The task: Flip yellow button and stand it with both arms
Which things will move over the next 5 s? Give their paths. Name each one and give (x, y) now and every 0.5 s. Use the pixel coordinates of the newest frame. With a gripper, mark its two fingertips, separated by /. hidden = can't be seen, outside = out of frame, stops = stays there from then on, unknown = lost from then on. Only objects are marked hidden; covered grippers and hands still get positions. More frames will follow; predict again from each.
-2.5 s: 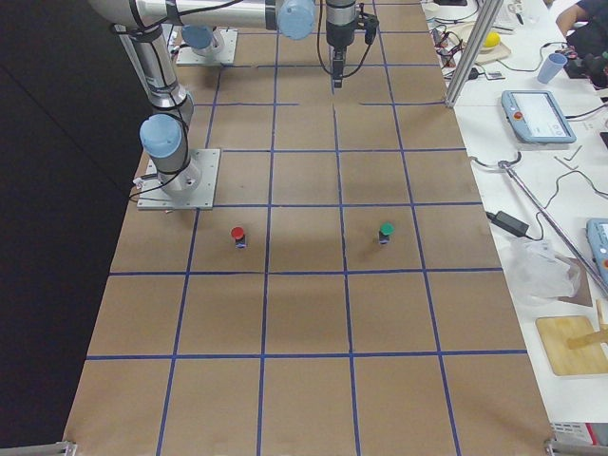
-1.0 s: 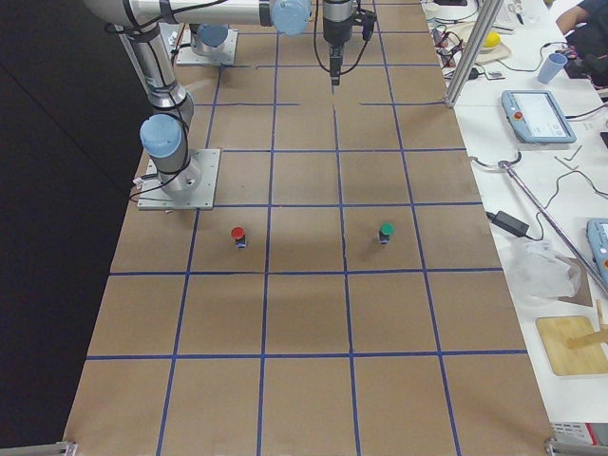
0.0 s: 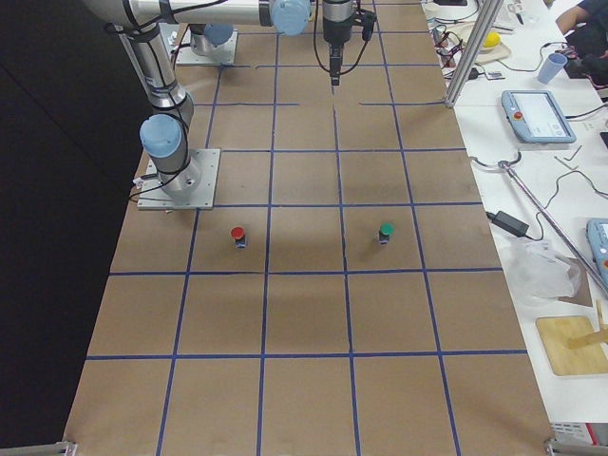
robot's left gripper: outside/(311, 3) outside/(304, 5) (302, 2)/(302, 10) (303, 5)/(303, 12) (304, 8)/(304, 12) (311, 6)/(310, 10) (324, 6)/(324, 8) outside outside outside outside
robot's right gripper: (338, 66)/(335, 85) (338, 66)/(335, 85) (338, 66)/(335, 85) (338, 66)/(335, 85) (338, 66)/(335, 85) (338, 66)/(335, 85) (338, 66)/(335, 85) (338, 66)/(336, 85) (345, 65)/(339, 85) (354, 55)/(341, 84) (366, 14)/(348, 44)

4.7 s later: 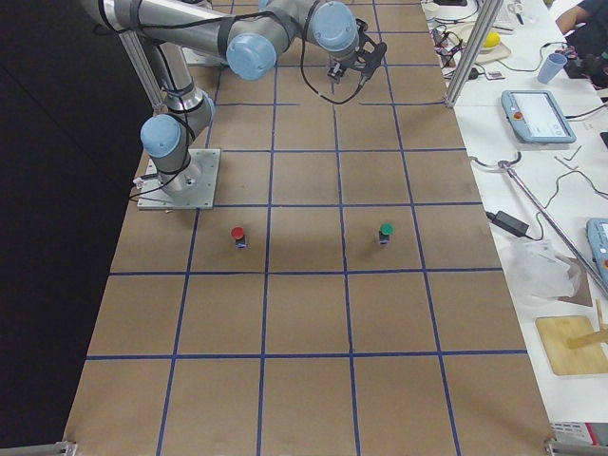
yellow push button: hidden hidden hidden hidden hidden hidden hidden hidden hidden (322, 45) (309, 85)
robot's left gripper: outside outside outside outside outside outside outside (329, 1)/outside (326, 9)/outside (325, 16)/(328, 1) (325, 10)/(326, 12)
robot's right gripper: (359, 43)/(343, 73) (363, 4)/(346, 33) outside/(336, 16) outside/(337, 15) outside/(335, 14) outside/(334, 5) outside/(335, 2) outside/(336, 1) outside/(341, 11) (335, 25)/(330, 38) (315, 71)/(315, 83)

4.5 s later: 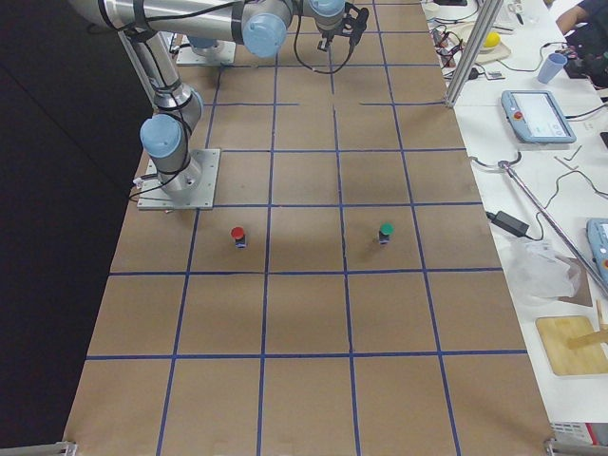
yellow push button: (322, 45) (308, 88) (304, 142) (307, 203) (309, 219) (310, 233) stops
robot's left gripper: (325, 16)/(328, 2) (324, 9)/(326, 12) outside/(326, 5) outside/(329, 1) outside outside outside outside outside stops
robot's right gripper: (333, 28)/(329, 41) (314, 75)/(314, 87) (304, 142)/(309, 152) (307, 196)/(317, 203) (311, 220)/(323, 225) (308, 225)/(320, 232) (305, 220)/(327, 235) (308, 222)/(329, 237) (325, 187)/(346, 207) (346, 116)/(362, 138) (340, 71)/(349, 90)

